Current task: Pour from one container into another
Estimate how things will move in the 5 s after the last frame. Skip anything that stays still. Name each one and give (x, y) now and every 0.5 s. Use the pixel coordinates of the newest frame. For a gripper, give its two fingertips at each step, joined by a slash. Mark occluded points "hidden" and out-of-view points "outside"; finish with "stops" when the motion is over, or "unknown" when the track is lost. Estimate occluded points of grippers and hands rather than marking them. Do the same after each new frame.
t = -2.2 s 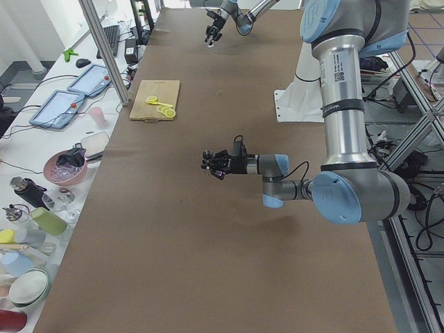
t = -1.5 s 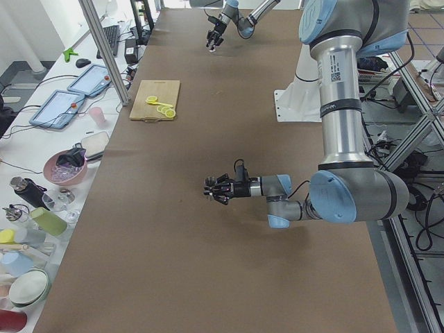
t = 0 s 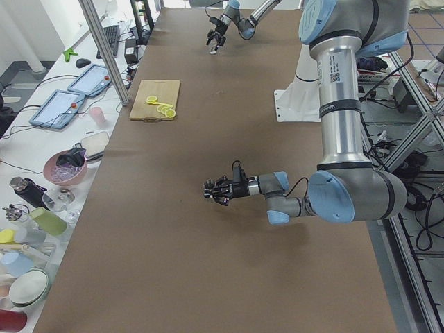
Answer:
robot's left gripper: (204, 195)/(204, 191) (203, 189)/(203, 185) (203, 189)/(203, 185) (203, 189)/(203, 185) (203, 189)/(203, 186) (203, 190)/(203, 186) (203, 190)/(203, 186) (204, 194)/(205, 181) (205, 195)/(207, 178) stops
robot's right gripper: (215, 51)/(207, 46) (215, 50)/(207, 45) (213, 42)/(205, 38) (213, 31)/(206, 28) (223, 28)/(218, 25) (228, 25)/(226, 21) (231, 19)/(228, 13) (231, 13)/(228, 7) stops

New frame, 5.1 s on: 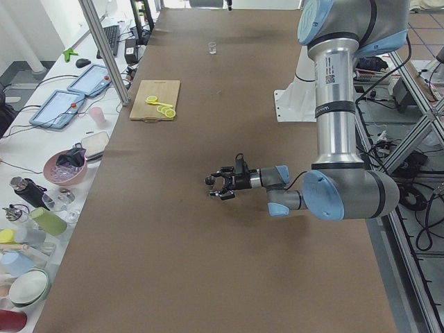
robot's left gripper: (209, 193)/(211, 176) (218, 192)/(220, 176) (226, 186)/(229, 169) (227, 164)/(232, 149) (216, 138)/(224, 126) (196, 118)/(206, 108) (169, 110)/(181, 103) (160, 121)/(173, 114) (168, 139)/(181, 127) (164, 158)/(177, 142) (166, 218)/(178, 196)

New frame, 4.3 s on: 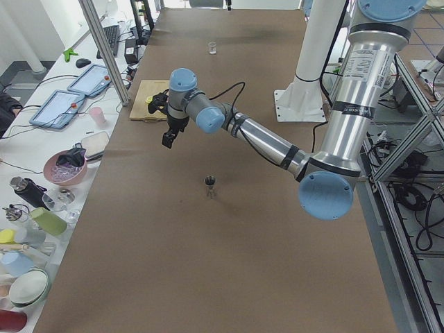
robot's left gripper: (169, 147)/(181, 133) (159, 188)/(173, 170) (183, 238)/(192, 214) (207, 251)/(211, 225) (208, 251)/(212, 225) (207, 253)/(212, 227) (208, 255)/(213, 229) (211, 261)/(215, 235) (211, 261)/(215, 235) (209, 259)/(212, 233) (208, 257)/(212, 231)

